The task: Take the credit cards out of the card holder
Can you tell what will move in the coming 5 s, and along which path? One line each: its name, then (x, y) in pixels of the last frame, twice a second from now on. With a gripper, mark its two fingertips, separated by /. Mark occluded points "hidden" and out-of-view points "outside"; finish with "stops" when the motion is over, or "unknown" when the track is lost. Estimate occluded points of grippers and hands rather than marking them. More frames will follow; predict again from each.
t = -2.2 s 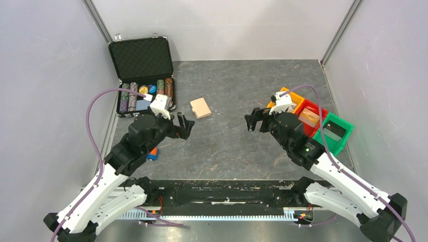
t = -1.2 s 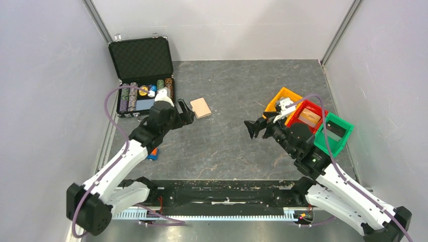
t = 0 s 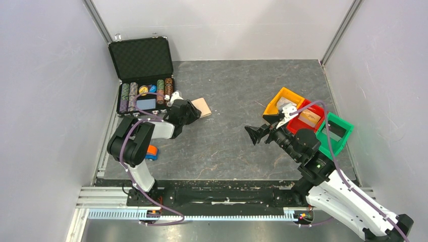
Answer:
beige card holder: (201, 108) (203, 110) (208, 129) (211, 141) (213, 148) (213, 148) (211, 147) (215, 147) (218, 147) (222, 147) (226, 144)
robot's left gripper: (195, 115)/(200, 112) (199, 116)/(199, 116) (204, 133)/(204, 133) (207, 152)/(207, 151) (199, 149)/(204, 147) (202, 152)/(204, 151) (203, 154)/(205, 154) (201, 155)/(206, 153) (205, 146)/(212, 144) (210, 150)/(218, 148) (211, 150)/(219, 148)
robot's right gripper: (245, 125)/(262, 115) (245, 127)/(261, 119) (241, 138)/(256, 132) (236, 152)/(244, 150) (229, 153)/(235, 153) (220, 155)/(225, 154) (217, 152)/(222, 151) (222, 152)/(222, 152) (227, 150)/(227, 150) (229, 150)/(229, 150) (232, 151)/(232, 151)

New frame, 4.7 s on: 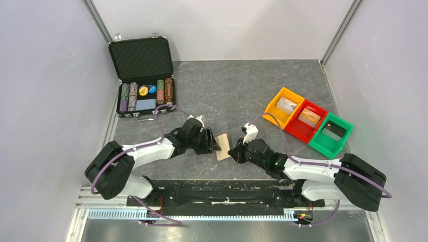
beige card holder: (223, 147) (230, 141) hidden (233, 150) (232, 153) (232, 154) (231, 153) (230, 153) (226, 156) stops
robot's left gripper: (212, 151)/(220, 149) (209, 146)/(218, 144) (199, 140)/(211, 137) (189, 139)/(202, 134) (199, 145)/(210, 142) (199, 147)/(210, 143) (199, 148)/(209, 145) (200, 148)/(210, 144) (205, 152)/(215, 149) (206, 154)/(216, 151) (199, 147)/(210, 144)
robot's right gripper: (230, 151)/(230, 151) (236, 146)/(237, 146) (253, 138)/(253, 138) (234, 157)/(236, 155) (231, 151)/(235, 147) (233, 149)/(237, 146) (233, 150)/(236, 147) (233, 148)/(234, 147) (228, 153)/(228, 153) (227, 151)/(228, 150) (224, 153)/(228, 150)

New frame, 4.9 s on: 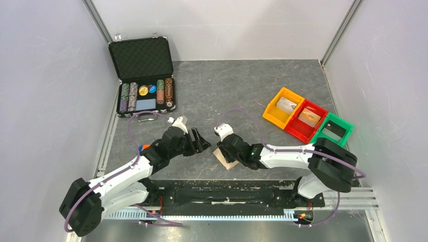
robot's left gripper: (199, 147)/(210, 144) (198, 148)/(209, 145) (197, 149)/(209, 146) (197, 150)/(209, 147) (198, 154)/(209, 150) (204, 153)/(214, 151) (207, 157)/(217, 155) (215, 157)/(221, 155) (220, 154)/(220, 154) (218, 155)/(218, 155) (209, 149)/(219, 147)
robot's right gripper: (224, 153)/(228, 150) (225, 151)/(227, 150) (227, 152)/(231, 149) (227, 155)/(231, 151) (228, 151)/(228, 151) (228, 156)/(228, 156) (229, 158)/(229, 158) (226, 156)/(227, 156) (229, 156)/(229, 156) (235, 155)/(235, 155) (237, 153)/(237, 153)

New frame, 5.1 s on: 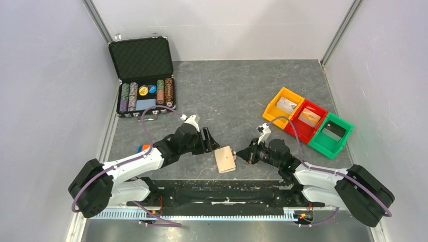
robot's left gripper: (208, 147)/(219, 145) (207, 149)/(219, 148) (211, 150)/(223, 148) (216, 149)/(228, 148) (218, 147)/(220, 147) (221, 146)/(221, 146) (221, 146)/(221, 146) (211, 145)/(212, 145) (205, 150)/(208, 149) (211, 154)/(211, 154) (211, 154)/(211, 154)
robot's right gripper: (236, 153)/(237, 153) (235, 154)/(235, 154) (233, 152)/(233, 152) (232, 152)/(232, 152) (237, 152)/(237, 152) (243, 149)/(246, 149) (234, 148)/(238, 147) (232, 158)/(235, 157) (233, 156)/(236, 155) (232, 150)/(237, 149) (234, 154)/(240, 153)

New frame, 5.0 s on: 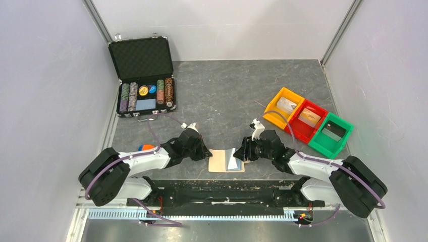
robot's left gripper: (211, 154)/(211, 154) (210, 154)/(210, 154) (210, 154)/(210, 154) (210, 154)/(210, 154) (208, 154)/(211, 153) (199, 154)/(209, 150) (199, 154)/(208, 150) (202, 157)/(211, 155) (207, 158)/(216, 156) (216, 158)/(218, 157) (218, 158)/(218, 158)
robot's right gripper: (234, 155)/(240, 153) (232, 156)/(239, 155) (228, 157)/(234, 155) (223, 156)/(227, 155) (222, 157)/(224, 157) (219, 157)/(223, 155) (218, 157)/(222, 156) (221, 160)/(224, 159) (224, 159)/(227, 158) (227, 160)/(229, 159) (228, 162)/(230, 161)

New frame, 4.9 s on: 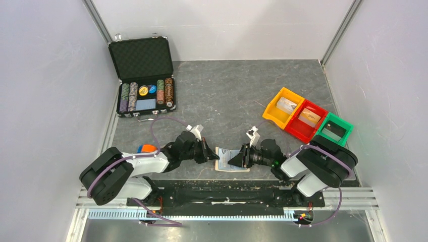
white credit card: (224, 159) (224, 160) (223, 161) (228, 160) (235, 151) (234, 146) (231, 147) (230, 150) (228, 157) (227, 162) (227, 165)
robot's left gripper: (219, 158)/(219, 158) (218, 159)/(218, 159) (217, 160)/(217, 160) (214, 160)/(214, 160) (211, 155)/(212, 154) (209, 146)/(220, 143) (224, 146)/(229, 146) (229, 147)/(229, 147) (226, 155)/(226, 155) (225, 160)/(225, 160) (226, 162)/(226, 162)
robot's right gripper: (228, 162)/(230, 161) (228, 162)/(231, 162) (228, 162)/(229, 162) (232, 161)/(232, 161) (240, 153)/(240, 153) (239, 149)/(239, 149) (237, 148)/(237, 148) (236, 153)/(236, 152) (236, 142)/(237, 139) (235, 149)/(236, 146) (231, 154)/(231, 151)

